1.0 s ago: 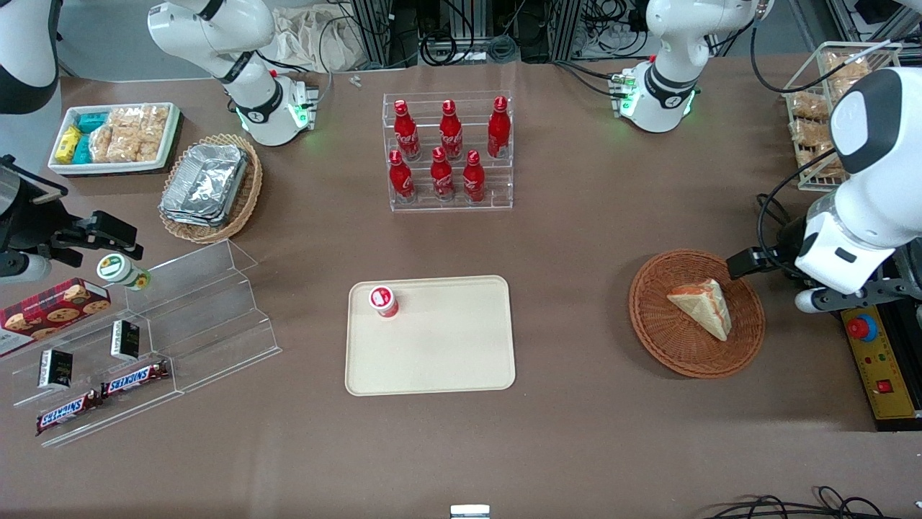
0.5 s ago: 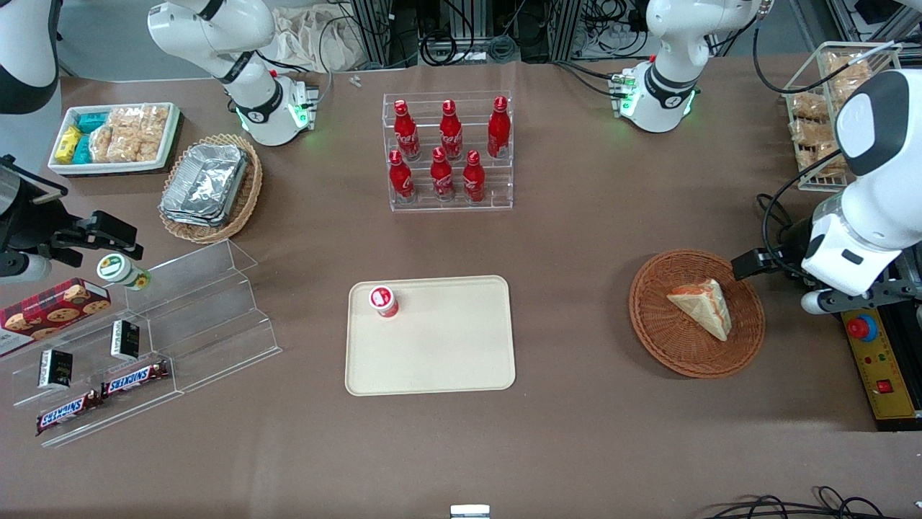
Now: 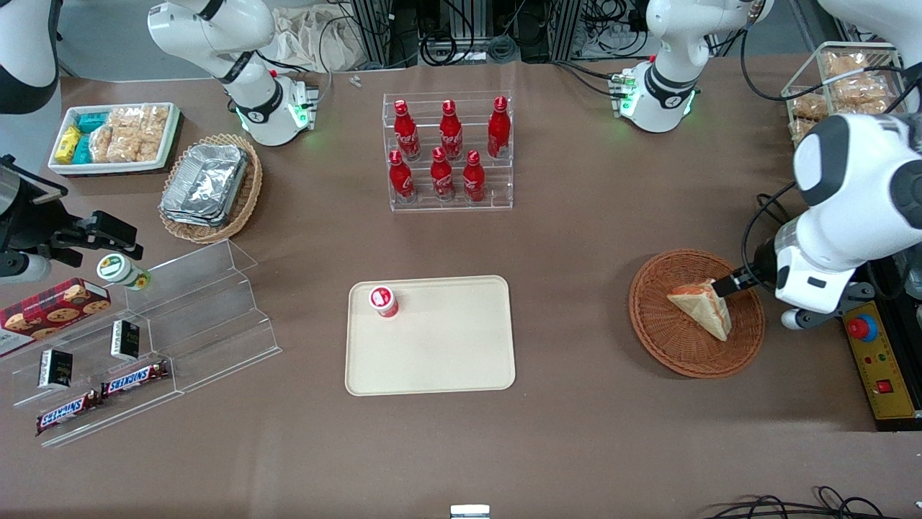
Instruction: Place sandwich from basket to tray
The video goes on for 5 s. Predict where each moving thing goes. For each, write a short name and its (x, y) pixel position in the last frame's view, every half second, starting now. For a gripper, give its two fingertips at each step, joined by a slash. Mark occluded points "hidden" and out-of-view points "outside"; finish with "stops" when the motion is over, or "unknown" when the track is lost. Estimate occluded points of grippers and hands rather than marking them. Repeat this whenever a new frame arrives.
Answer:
triangular wrapped sandwich: (703, 307) (703, 307) (703, 307) (703, 307) (703, 307) (705, 306) (723, 298) (740, 274) (624, 272) (526, 278) (489, 300)
gripper: (719, 292)/(759, 273) (696, 298)/(727, 270) (700, 298)/(728, 270) (696, 301)/(722, 273) (695, 305)/(720, 278) (694, 302)/(708, 287) (715, 290)/(724, 282) (753, 255)/(762, 249) (626, 232)/(637, 231) (517, 256)/(527, 257) (484, 279)/(492, 280)

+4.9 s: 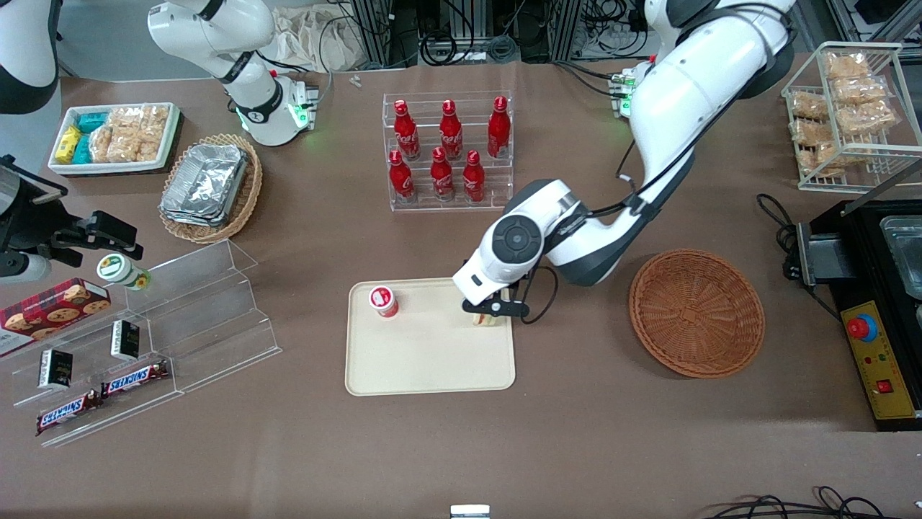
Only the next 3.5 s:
triangular wrapped sandwich: (488, 297) (492, 308) (494, 317) stops
gripper: (486, 278)/(495, 278) (491, 291)/(499, 291) (493, 302)/(501, 302) (488, 305)/(503, 306) (478, 316)/(518, 316) (535, 322)/(583, 314) (606, 309)/(656, 298) (699, 278)/(754, 273)

